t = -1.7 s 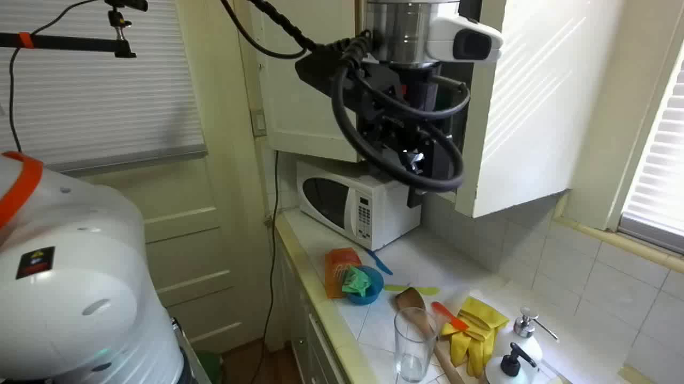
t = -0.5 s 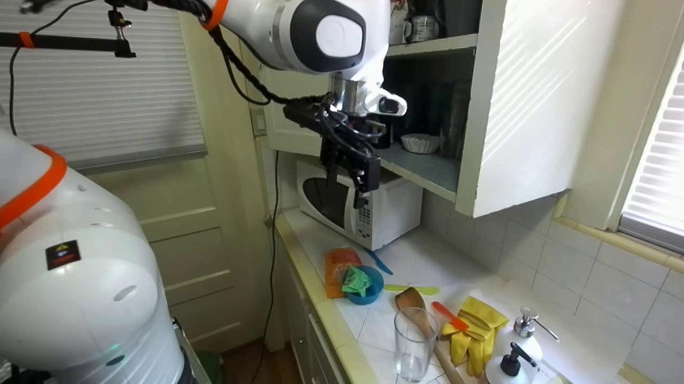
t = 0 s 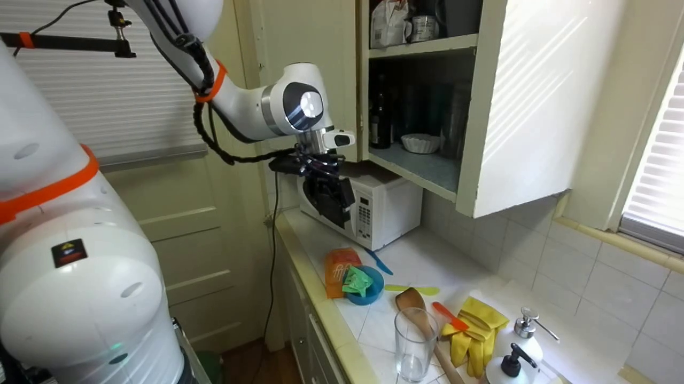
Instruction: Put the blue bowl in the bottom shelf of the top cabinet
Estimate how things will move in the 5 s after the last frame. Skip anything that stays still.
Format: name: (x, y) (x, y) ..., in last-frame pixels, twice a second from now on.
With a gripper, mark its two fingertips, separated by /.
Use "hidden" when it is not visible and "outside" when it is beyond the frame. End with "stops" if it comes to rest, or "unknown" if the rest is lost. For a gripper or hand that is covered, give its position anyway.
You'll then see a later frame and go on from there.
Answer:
gripper: (347, 221)/(325, 214) (348, 223)/(326, 217) (346, 222)/(323, 218) (339, 240)/(316, 235) (343, 262)/(320, 256) (349, 262)/(327, 255) (356, 266)/(336, 258) (353, 276)/(341, 271) (359, 272)/(346, 267) (360, 273)/(351, 269) (359, 270)/(357, 269)

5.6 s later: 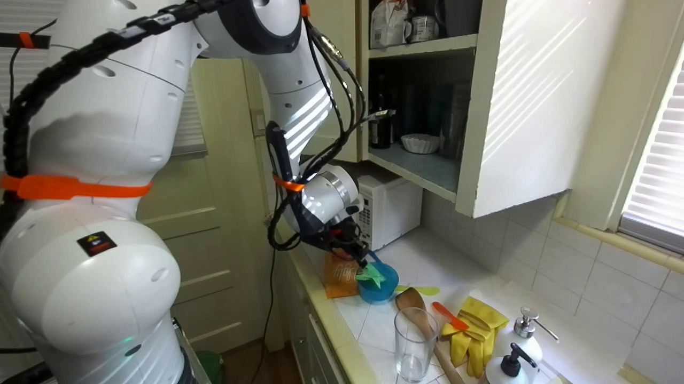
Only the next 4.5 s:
blue bowl: (377, 283) (370, 264) (362, 245) (361, 222) (388, 184) (415, 147) (423, 163) (429, 160) stops
green packet: (370, 276) (362, 257) (354, 238) (353, 216) (379, 178) (405, 141) (414, 159) (420, 156) stops
gripper: (364, 265)/(364, 265) (366, 258)/(365, 258) (348, 236)/(347, 236) (346, 202)/(345, 202) (376, 135)/(375, 136) (396, 133)/(395, 133) (404, 152)/(403, 152) (413, 152)/(412, 153) (412, 148)/(409, 150) (414, 135)/(395, 143)

